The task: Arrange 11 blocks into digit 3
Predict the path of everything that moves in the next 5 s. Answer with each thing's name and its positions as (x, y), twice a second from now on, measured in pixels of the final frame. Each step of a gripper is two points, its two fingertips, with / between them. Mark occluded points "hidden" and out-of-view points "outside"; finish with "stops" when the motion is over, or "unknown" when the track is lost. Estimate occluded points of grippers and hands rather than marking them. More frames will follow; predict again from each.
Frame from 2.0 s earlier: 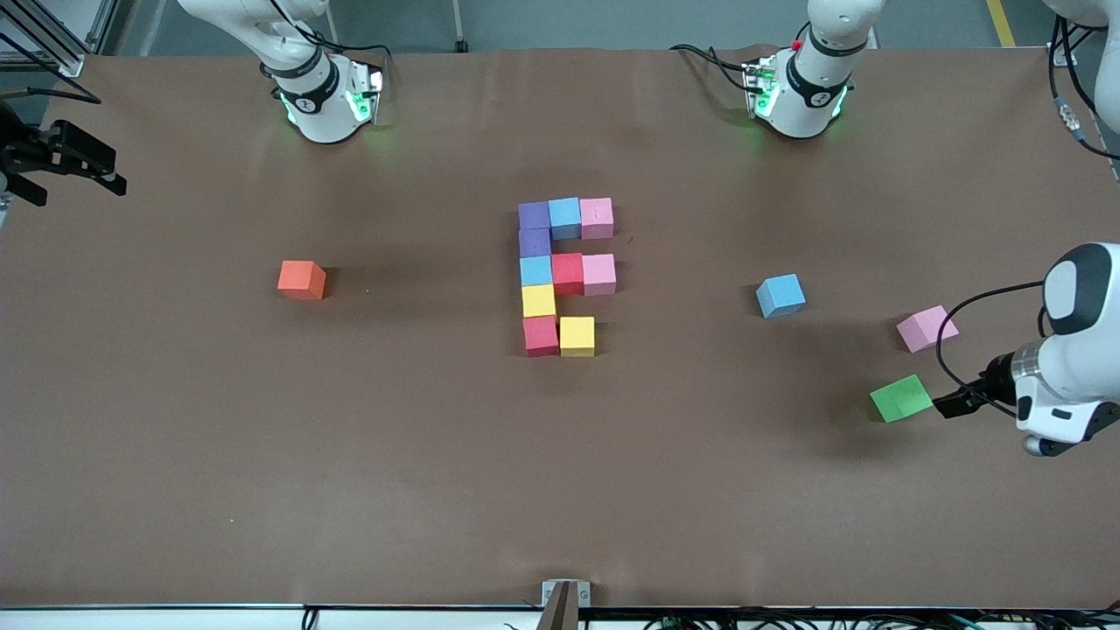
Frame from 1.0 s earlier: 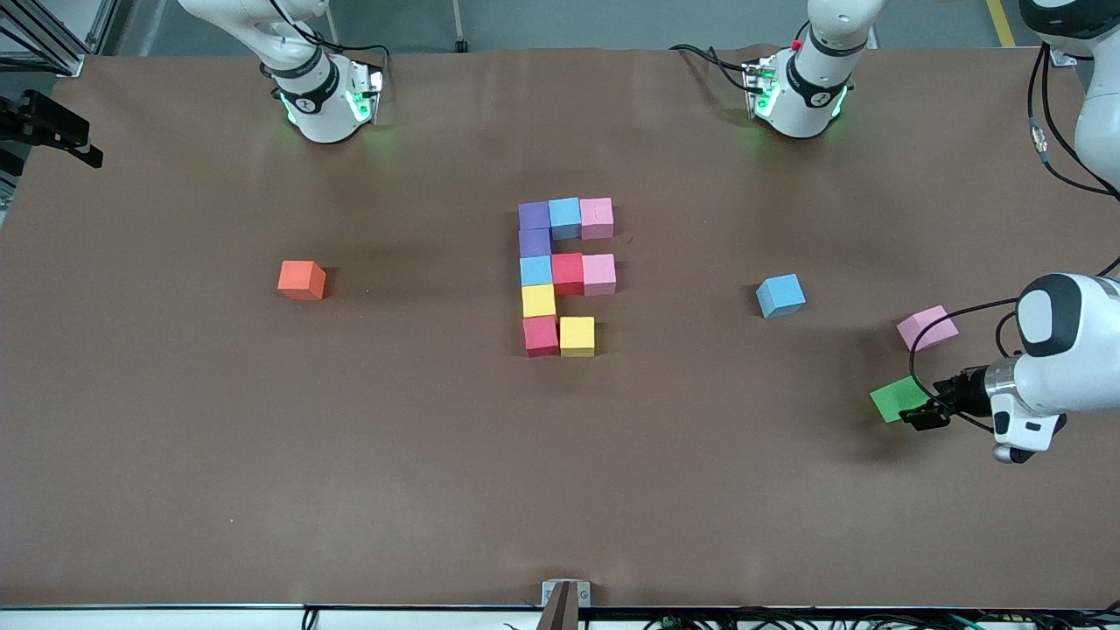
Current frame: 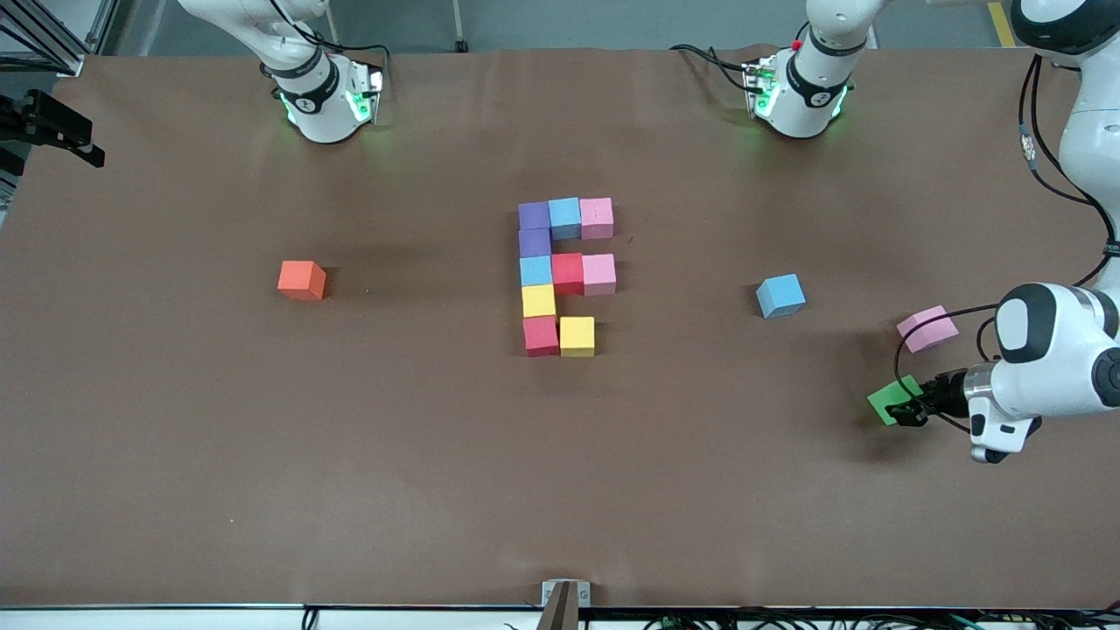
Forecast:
green block: (898, 401) (882, 406) (813, 398) (725, 375) (666, 364) (641, 353) (624, 346) (616, 343) stops
robot's left gripper: (892, 412)/(914, 393) (884, 417)/(903, 400) (817, 415)/(834, 392) (722, 391)/(731, 363) (670, 382)/(667, 353) (651, 367)/(644, 339) (630, 360)/(623, 333) (620, 356)/(615, 330) stops
robot's right gripper: (25, 169)/(101, 161) (31, 169)/(106, 161) (31, 165)/(106, 157) (32, 163)/(107, 158) (10, 154)/(89, 151) outside/(77, 141) stops

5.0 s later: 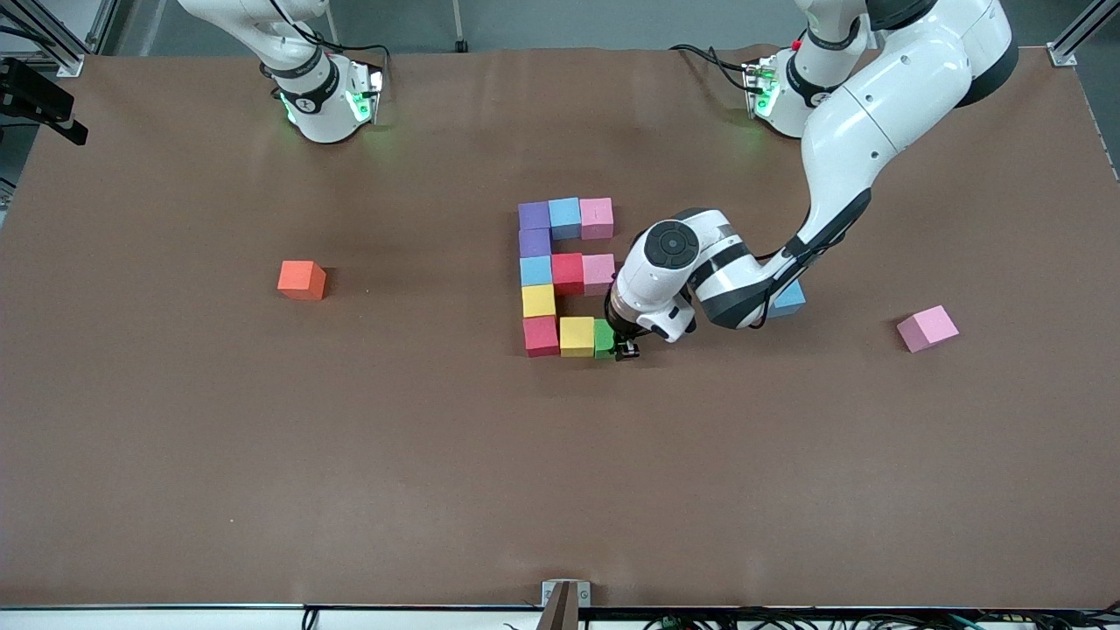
robot's left gripper: (614, 352)/(609, 325) (613, 351)/(608, 325) (613, 351)/(608, 325) (612, 350)/(607, 324) (611, 350)/(606, 324) (615, 356)/(608, 318) (616, 360)/(608, 316) (633, 363)/(629, 317) (682, 375)/(701, 327) (751, 378)/(791, 335) (845, 299)/(911, 275)
robot's right gripper: (4, 140)/(83, 139) (4, 140)/(83, 138) (4, 140)/(84, 138) (5, 139)/(85, 137) (4, 140)/(84, 139) (2, 140)/(82, 139) outside/(80, 141) outside/(77, 140) outside/(69, 132) outside/(72, 122) outside/(71, 122)

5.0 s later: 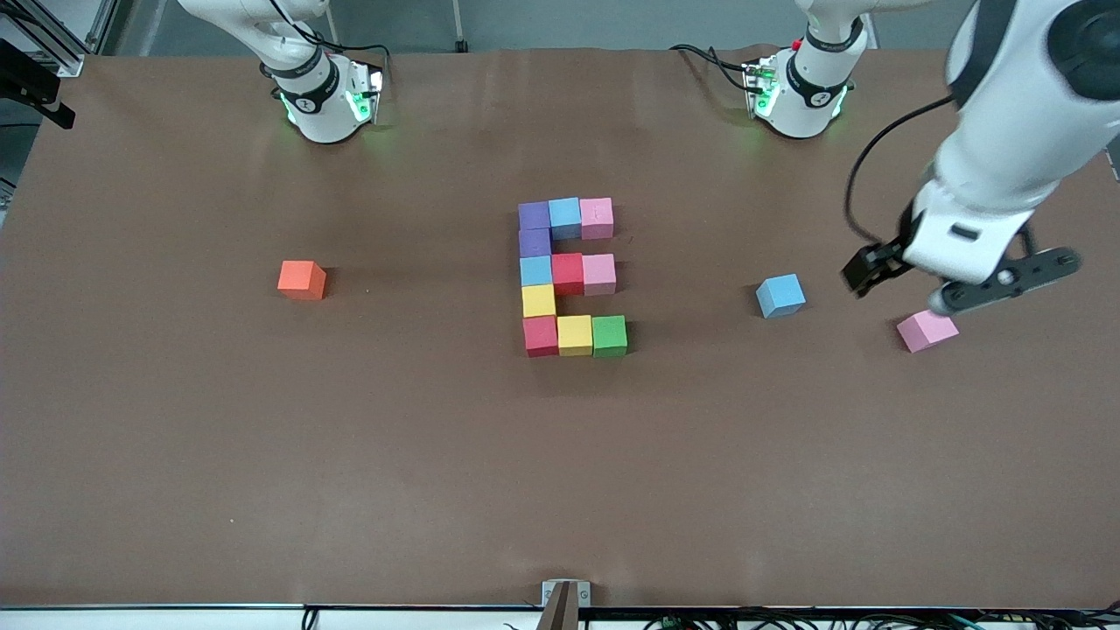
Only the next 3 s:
robot's left gripper: (853, 294)/(920, 271) (947, 226)/(1029, 221) (946, 212)/(1025, 212) (912, 200)/(991, 201) (944, 199)/(1022, 197) (952, 197)/(1029, 194) (950, 184)/(1029, 181)

